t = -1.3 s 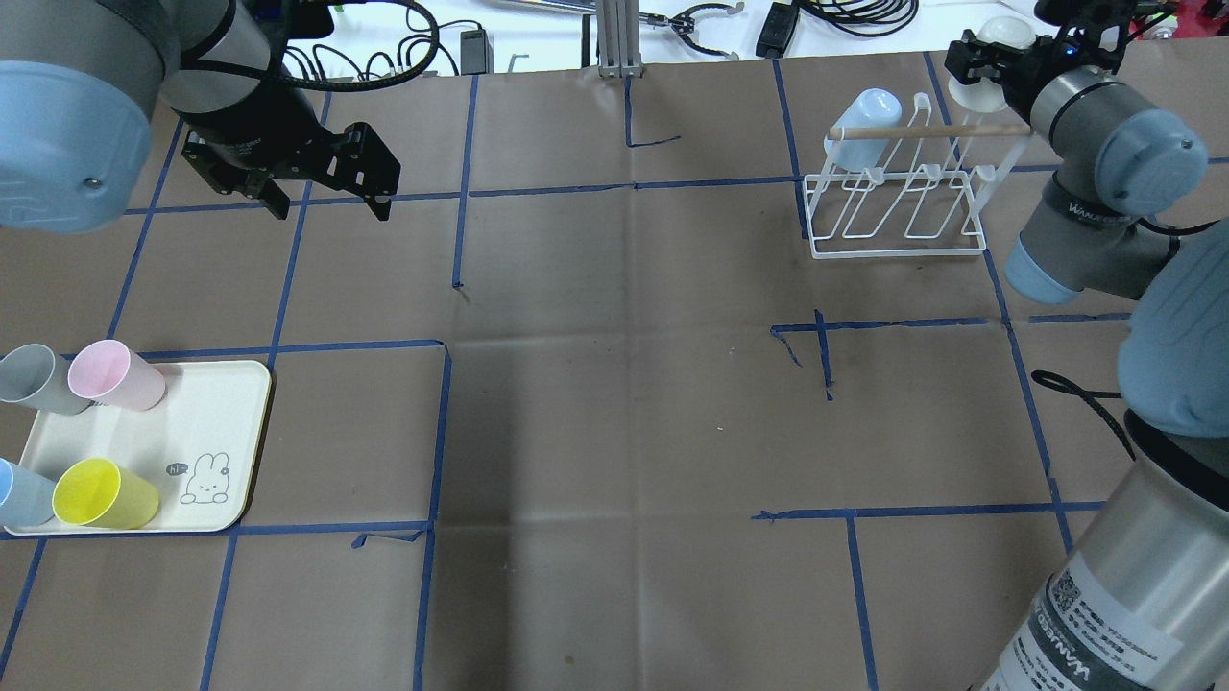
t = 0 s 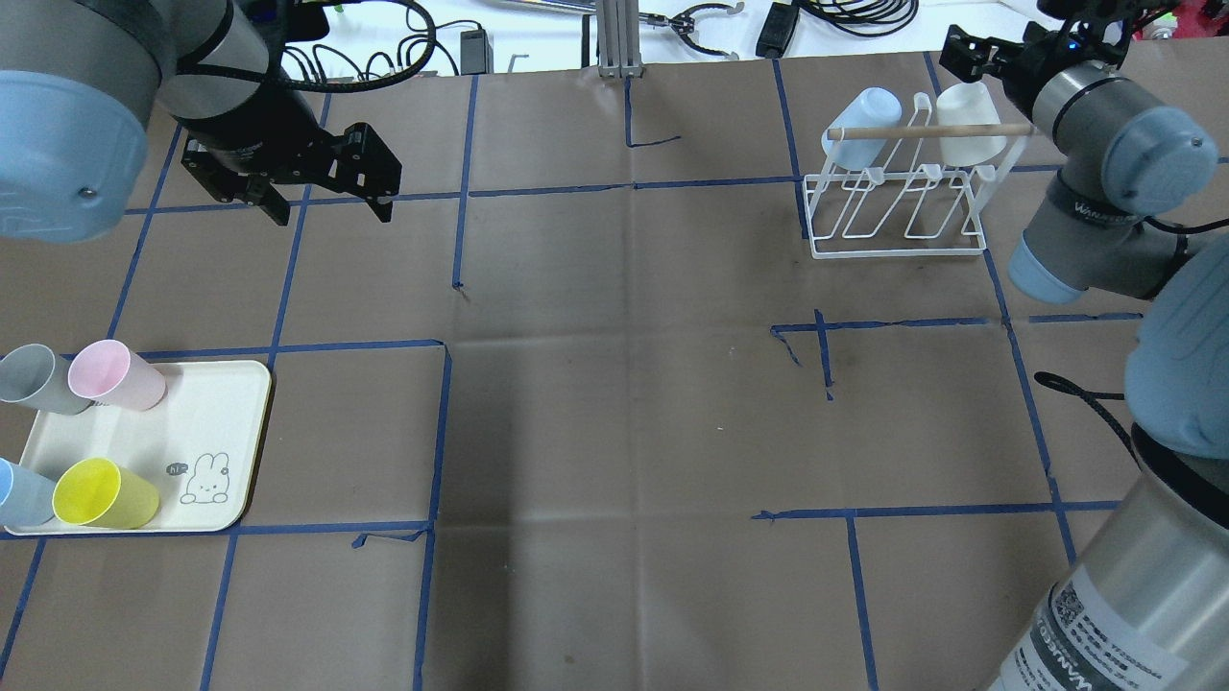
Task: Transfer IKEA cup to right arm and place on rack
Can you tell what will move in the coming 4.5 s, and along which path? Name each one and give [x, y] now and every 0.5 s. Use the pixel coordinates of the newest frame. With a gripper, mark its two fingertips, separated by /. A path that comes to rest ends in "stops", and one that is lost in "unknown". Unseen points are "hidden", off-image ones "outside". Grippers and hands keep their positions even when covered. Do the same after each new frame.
robot's right gripper: [953, 28]/[1025, 25] outside outside [801, 113]/[881, 129] [851, 248]/[949, 256] [872, 292]/[981, 297] [881, 289]/[994, 295] [874, 273]/[984, 279] [871, 264]/[979, 271] [871, 263]/[979, 271]

